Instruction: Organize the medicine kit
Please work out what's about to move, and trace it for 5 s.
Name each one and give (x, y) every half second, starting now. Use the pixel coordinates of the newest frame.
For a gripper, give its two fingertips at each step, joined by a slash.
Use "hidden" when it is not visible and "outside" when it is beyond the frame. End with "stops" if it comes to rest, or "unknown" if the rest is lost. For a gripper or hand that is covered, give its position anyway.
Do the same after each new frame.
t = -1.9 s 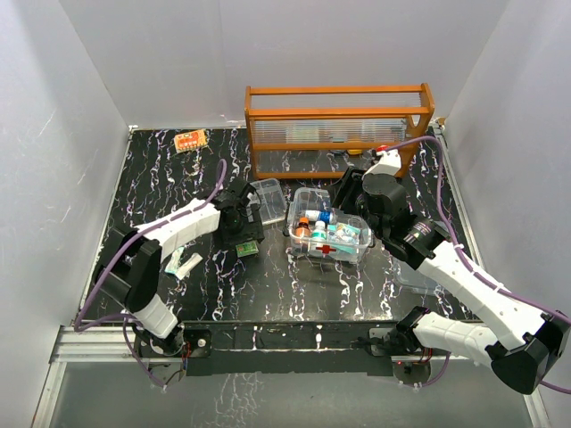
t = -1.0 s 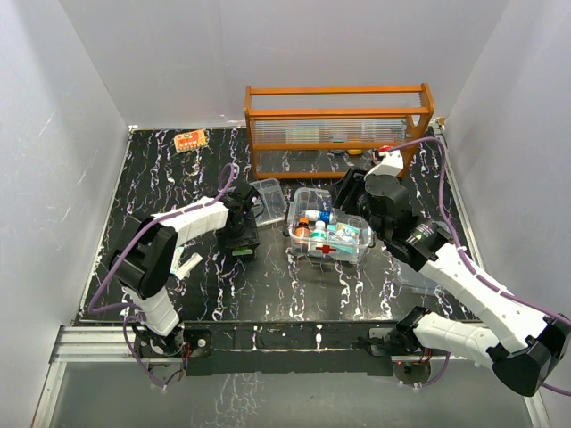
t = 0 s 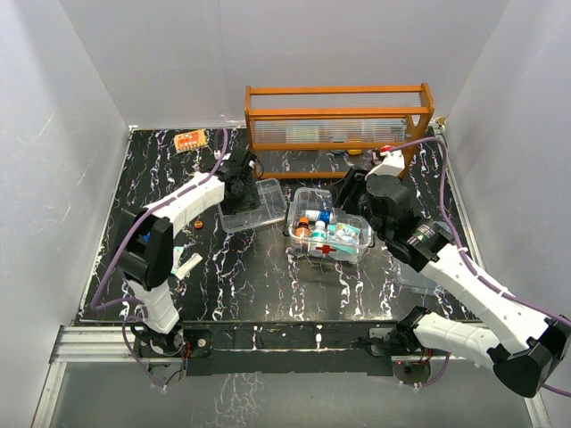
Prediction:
white packet: (188, 266) (188, 266) (188, 266) (188, 266) (188, 266) (188, 266) (186, 281) (181, 284) (181, 284) (190, 280) (199, 274)
robot's left gripper: (236, 212)/(253, 207) (232, 220)/(254, 214) (221, 210)/(245, 203) (182, 251)/(212, 237) (182, 260)/(208, 246) (182, 261)/(207, 245) (187, 273)/(209, 255) (178, 277)/(199, 258) (173, 285)/(196, 265) (187, 281)/(197, 273) (198, 273)/(199, 272)
robot's right gripper: (332, 185)/(347, 188) (333, 185)/(348, 188) (317, 195)/(333, 196) (264, 219)/(278, 216) (243, 229)/(258, 225) (244, 229)/(258, 225) (248, 226)/(262, 223) (250, 227)/(264, 224) (254, 225)/(268, 222) stops

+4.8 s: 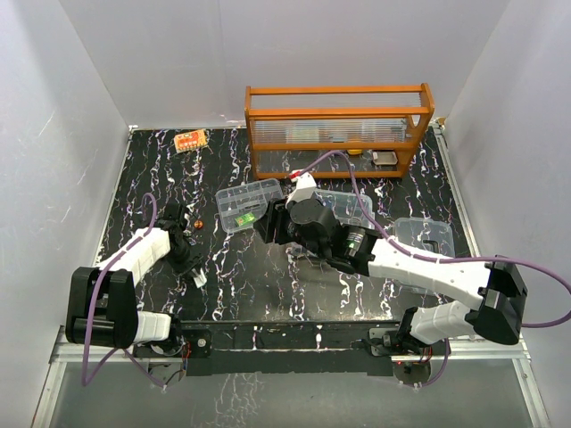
white packet: (197, 275) (202, 272) (204, 271) (206, 271) (217, 268) (239, 244) (263, 208) (272, 208) stops
robot's left gripper: (195, 275)/(198, 273) (205, 270)/(206, 269) (196, 275)/(212, 265) (200, 273)/(210, 270) (212, 272)/(216, 271) (231, 245)/(235, 243) (260, 208)/(265, 206) (269, 208)/(277, 205) (264, 205)/(279, 199) (218, 213)/(239, 204) (179, 256)/(209, 240)
robot's right gripper: (255, 223)/(269, 220) (258, 220)/(272, 217) (260, 218)/(273, 216) (260, 218)/(273, 216) (261, 217)/(274, 215) (276, 209)/(289, 208) (289, 203)/(303, 203) (291, 206)/(305, 205) (291, 207)/(305, 206) (295, 205)/(312, 205) (321, 213)/(346, 214)

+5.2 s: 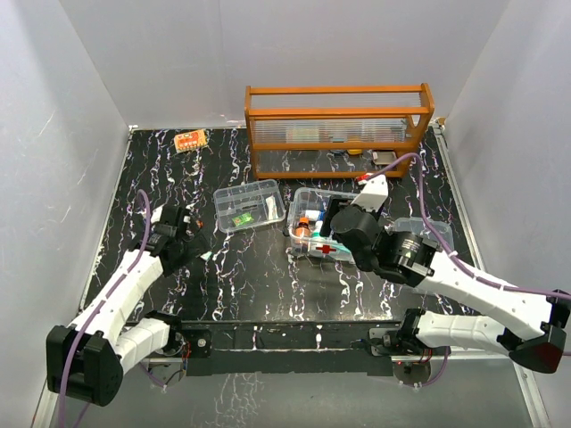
teal and white sachet: (194, 251) (195, 252) (195, 252) (208, 240) (228, 218) (249, 197) (268, 199) (273, 205) stops
robot's left gripper: (177, 266)/(204, 249) (188, 261)/(201, 248) (191, 258)/(199, 248) (193, 250)/(194, 248) (202, 231)/(203, 230) (247, 197)/(248, 196) (269, 200)/(270, 199) (273, 208)/(274, 208) (268, 208)/(277, 204) (224, 206)/(240, 199) (189, 229)/(207, 220)
robot's right gripper: (326, 213)/(351, 216) (338, 206)/(360, 210) (341, 195)/(362, 198) (340, 192)/(359, 195) (342, 192)/(361, 195) (346, 191)/(364, 195) stops

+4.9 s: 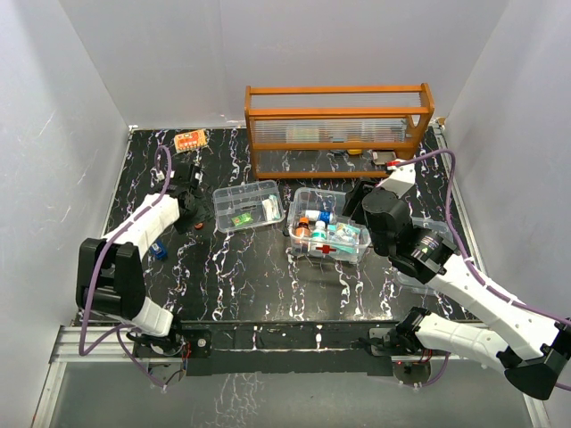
small round red tin: (198, 224) (198, 224) (198, 224) (198, 224) (198, 224) (200, 224) (213, 206) (221, 202) stops
robot's left gripper: (190, 229)/(207, 220) (191, 237)/(208, 228) (193, 231)/(205, 224) (192, 230)/(204, 225) (193, 227)/(203, 222) (195, 225)/(202, 222) (210, 206)/(216, 202) (219, 200)/(225, 196) (215, 206)/(225, 201) (209, 204)/(220, 199) (208, 213)/(215, 210)

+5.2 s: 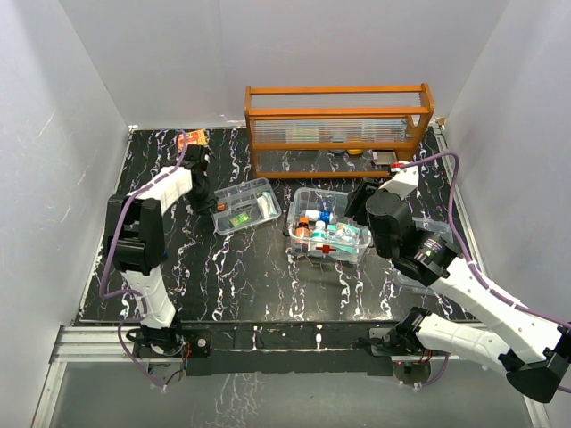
small green box: (239, 219) (232, 238) (227, 247) (227, 247) (227, 247) (225, 246) (223, 245) (223, 247) (223, 247) (219, 245) (218, 244)
white packet: (263, 207) (257, 226) (254, 239) (254, 239) (254, 239) (253, 239) (251, 240) (251, 242) (250, 242) (248, 246) (245, 247)
teal and white sachet: (268, 204) (262, 224) (260, 236) (260, 236) (260, 236) (258, 237) (256, 237) (256, 239) (256, 239) (254, 244) (252, 245)
small round red tin: (220, 207) (212, 223) (211, 231) (211, 232) (211, 233) (209, 232) (208, 231) (206, 230) (206, 230) (208, 224) hidden
clear divided tray: (245, 206) (237, 226) (233, 234) (233, 235) (233, 235) (232, 234) (230, 234) stops
robot's left gripper: (208, 214)/(212, 213) (201, 230)/(204, 230) (194, 235)/(201, 234) (191, 236)/(205, 234) (192, 236)/(201, 234) (195, 234)/(198, 234) (195, 232)/(198, 232) (189, 228)/(207, 225) (163, 219)/(179, 209) (166, 223)/(181, 212) (166, 223)/(180, 213)
robot's right gripper: (351, 193)/(368, 197) (348, 194)/(366, 198) (321, 211)/(342, 211) (300, 232)/(320, 226) (288, 238)/(303, 234) (270, 235)/(281, 233) (269, 224)/(289, 220) (233, 226)/(246, 216) (227, 234)/(235, 224) (228, 237)/(232, 232) (227, 239)/(231, 232)

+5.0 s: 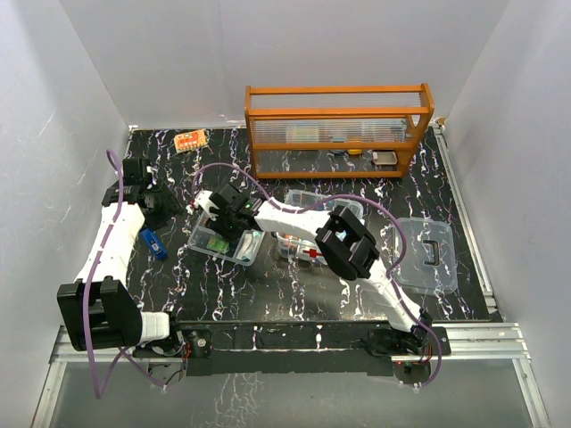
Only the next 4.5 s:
small green box: (218, 244) (217, 245) (209, 230) (238, 211) (288, 206) (318, 220) (321, 229) (319, 228) stops
white packet: (245, 247) (244, 248) (237, 235) (267, 216) (317, 211) (346, 223) (349, 230) (346, 229) stops
teal and white sachet: (252, 245) (251, 247) (244, 234) (274, 215) (324, 210) (353, 221) (356, 227) (353, 226) stops
small round red tin: hidden hidden (197, 199) (228, 183) (276, 177) (302, 194) (302, 204) (299, 205) stops
clear divided tray: (227, 236) (226, 237) (219, 223) (248, 204) (298, 197) (324, 210) (324, 219) (322, 219) stops
robot's left gripper: (166, 223)/(180, 213) (158, 222)/(172, 211) (137, 207)/(152, 193) (142, 197)/(159, 183) (170, 198)/(187, 186) (206, 202)/(223, 190) (239, 210)/(256, 200) (243, 213)/(261, 202) stops
robot's right gripper: (227, 239)/(231, 232) (226, 238)/(229, 234) (219, 223)/(221, 218) (237, 205)/(240, 200) (299, 194)/(302, 190) (325, 212)/(327, 207) (324, 219)/(325, 214) (321, 222)/(322, 217) (318, 218)/(319, 214) (317, 218)/(318, 213)

